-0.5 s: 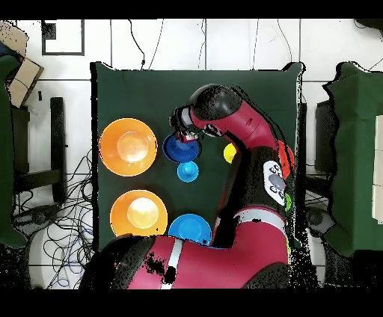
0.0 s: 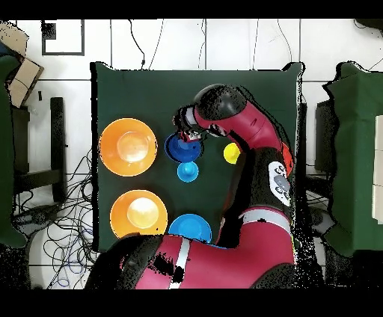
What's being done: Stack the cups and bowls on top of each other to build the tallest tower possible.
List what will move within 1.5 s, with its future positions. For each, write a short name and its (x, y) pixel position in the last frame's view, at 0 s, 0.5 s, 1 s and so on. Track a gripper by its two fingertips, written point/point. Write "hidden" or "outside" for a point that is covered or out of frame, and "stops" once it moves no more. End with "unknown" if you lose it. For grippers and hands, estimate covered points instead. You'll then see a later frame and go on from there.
dark blue bowl: (183, 147) (183, 147) (181, 152) (181, 158)
gripper: (177, 133)/(177, 133) (176, 133)/(176, 133) (174, 137)/(174, 137) (174, 145)/(174, 145)

